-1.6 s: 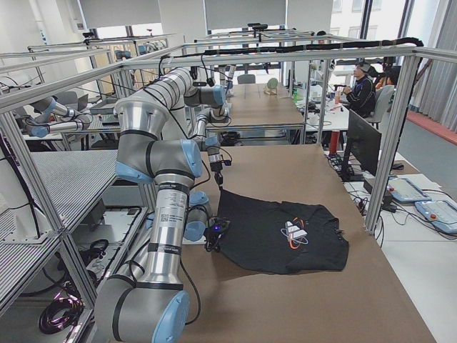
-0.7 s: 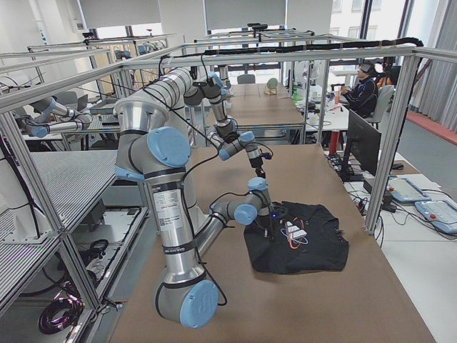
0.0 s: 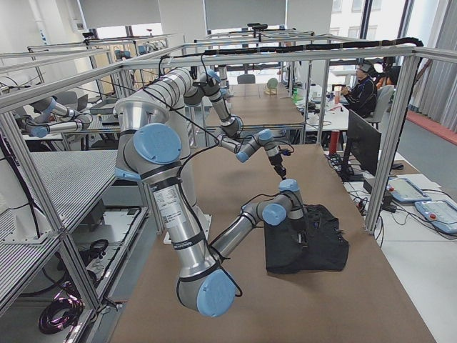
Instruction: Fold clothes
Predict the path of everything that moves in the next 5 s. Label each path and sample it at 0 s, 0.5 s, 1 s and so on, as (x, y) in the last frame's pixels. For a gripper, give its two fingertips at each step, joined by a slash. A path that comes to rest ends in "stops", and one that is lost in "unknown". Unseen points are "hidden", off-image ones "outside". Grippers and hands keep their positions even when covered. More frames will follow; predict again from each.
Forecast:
left gripper: (305, 247)/(306, 245) (316, 250)/(317, 248) (326, 253)/(328, 251) (332, 255)/(334, 253) (329, 256)/(332, 254) (327, 257)/(331, 254) (315, 261)/(319, 258) (294, 268)/(298, 265) (280, 272)/(284, 269) (279, 269)/(282, 267) (275, 265)/(277, 263)
right gripper: (284, 180)/(286, 179) (292, 184)/(294, 183) (300, 188)/(303, 188) (306, 190)/(309, 190) (307, 189)/(312, 190) (309, 188)/(314, 189) (310, 187)/(316, 189) stops

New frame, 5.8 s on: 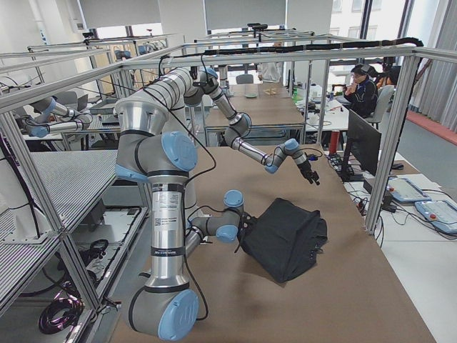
black t-shirt: (285, 239) (273, 242) (260, 245) (250, 248) (250, 248) (250, 248) (250, 248) (250, 247) (251, 246) (252, 245) (268, 239)
left gripper: (241, 243)/(243, 241) (235, 242)/(237, 240) (228, 242)/(231, 240) (223, 242)/(226, 239) (227, 242)/(230, 240) (229, 243)/(232, 241) (232, 244)/(235, 242) (233, 244)/(236, 242) stops
right gripper: (312, 184)/(318, 184) (304, 182)/(311, 183) (296, 181)/(303, 181) (286, 181)/(293, 181) (269, 194)/(275, 193) (264, 199)/(269, 198) (258, 204)/(263, 202) (256, 204)/(261, 203) (258, 201)/(261, 200) (259, 198)/(262, 197) (285, 197)/(287, 196)

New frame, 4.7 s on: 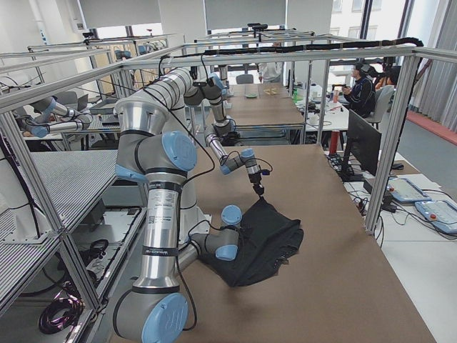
black t-shirt: (253, 244) (275, 237) (290, 233) (292, 233) (291, 234) (291, 234) (291, 234) (291, 234) (291, 234) (291, 234) (287, 236)
left gripper: (233, 244)/(236, 242) (238, 245)/(240, 243) (244, 246)/(247, 244) (248, 247)/(252, 244) (246, 243)/(251, 240) (240, 236)/(245, 233) (243, 238)/(247, 235) (245, 240)/(249, 237) (247, 240)/(250, 238) (248, 239)/(251, 238) (250, 242)/(253, 240)
right gripper: (260, 197)/(262, 197) (296, 197)/(298, 196) (323, 200)/(325, 199) (326, 201)/(331, 202) (317, 199)/(324, 201) (306, 196)/(315, 198) (305, 196)/(313, 198) (303, 197)/(312, 198) (302, 197)/(310, 198) (300, 197)/(308, 199) (298, 196)/(306, 198)

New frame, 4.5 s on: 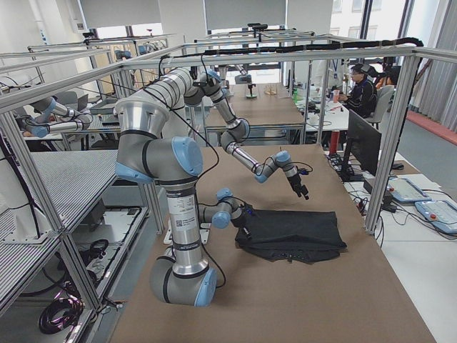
black t-shirt: (291, 234) (287, 236) (282, 238) (278, 240) (278, 240) (281, 241) stops
left gripper: (248, 239)/(251, 238) (250, 242)/(253, 240) (251, 244)/(254, 243) (255, 247)/(258, 246) (270, 250)/(273, 249) (281, 255)/(284, 254) (286, 257)/(289, 255) (288, 255)/(293, 253) (279, 253)/(284, 251) (248, 252)/(253, 249) (230, 252)/(236, 249)
right gripper: (300, 197)/(308, 199) (298, 196)/(306, 198) (296, 195)/(304, 197) (295, 194)/(302, 196) (293, 193)/(300, 195) (292, 193)/(299, 195) stops

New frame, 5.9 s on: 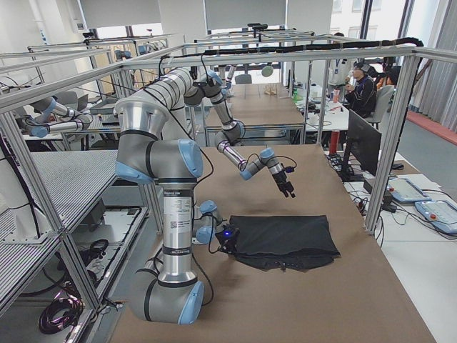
black t-shirt: (283, 242) (283, 242) (283, 242) (283, 242) (282, 242) (281, 242) (281, 242) (282, 241) (286, 241) (291, 241) (294, 241)
left gripper: (230, 254)/(235, 252) (231, 251)/(235, 249) (232, 247)/(235, 246) (232, 245)/(235, 244) (231, 245)/(233, 243) (230, 244)/(232, 243) (230, 243)/(232, 241) (236, 241)/(238, 240) (256, 239)/(259, 238) (277, 238)/(280, 236) (297, 238)/(300, 237)
right gripper: (287, 197)/(294, 197) (282, 197)/(290, 197) (277, 198)/(285, 196) (268, 200)/(275, 198) (250, 207)/(257, 206) (233, 214)/(238, 213) (229, 214)/(232, 213) (236, 211)/(238, 210) (257, 208)/(260, 207) (279, 206)/(281, 205) (299, 204)/(302, 202)

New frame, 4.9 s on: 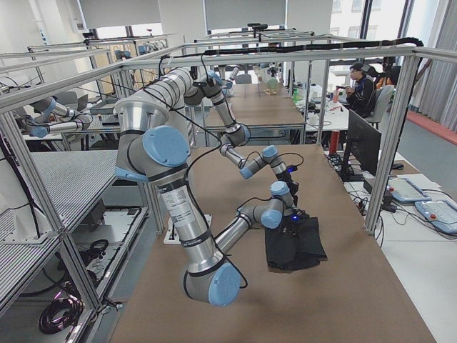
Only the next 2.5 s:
left gripper: (293, 237)/(296, 235) (311, 245)/(315, 243) (327, 252)/(331, 249) outside outside outside
right gripper: (296, 204)/(298, 203) (311, 201)/(315, 201) (323, 195)/(330, 197) (308, 172)/(314, 173) (292, 150)/(297, 150) (281, 132)/(285, 132)

